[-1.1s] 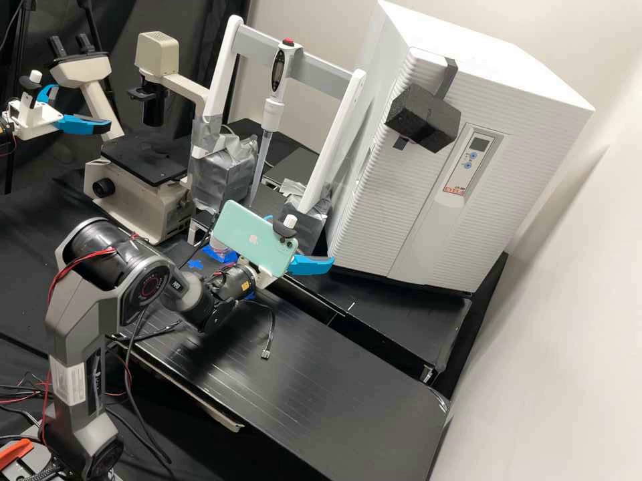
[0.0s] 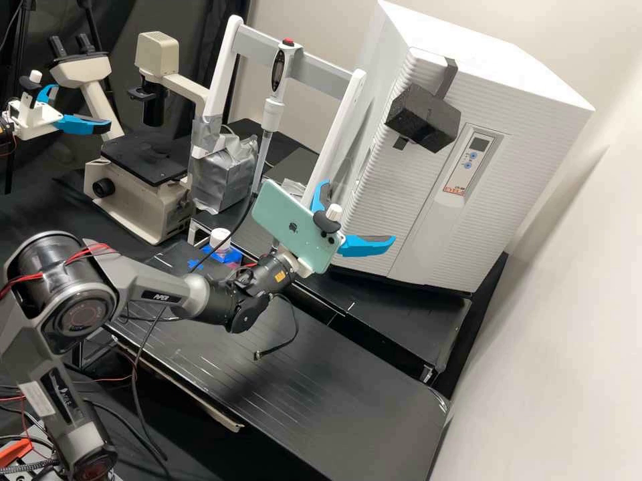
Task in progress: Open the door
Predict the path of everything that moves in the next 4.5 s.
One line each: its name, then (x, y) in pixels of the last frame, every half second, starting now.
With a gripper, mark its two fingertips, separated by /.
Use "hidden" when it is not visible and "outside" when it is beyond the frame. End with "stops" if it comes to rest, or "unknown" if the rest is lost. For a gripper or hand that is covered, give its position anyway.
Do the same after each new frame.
white incubator door: (450, 177) (450, 177) (450, 177) (450, 177) (450, 177) (450, 177) (451, 178) (452, 180) (460, 188) (472, 200)
right gripper: (395, 238)/(330, 182) (403, 229)/(342, 176) (411, 220)/(354, 170) (419, 211)/(366, 164) (412, 201)/(367, 164) (402, 192)/(369, 166) (395, 187)/(369, 169) (391, 187)/(369, 171) (399, 207)/(382, 193) (413, 238)/(403, 223)

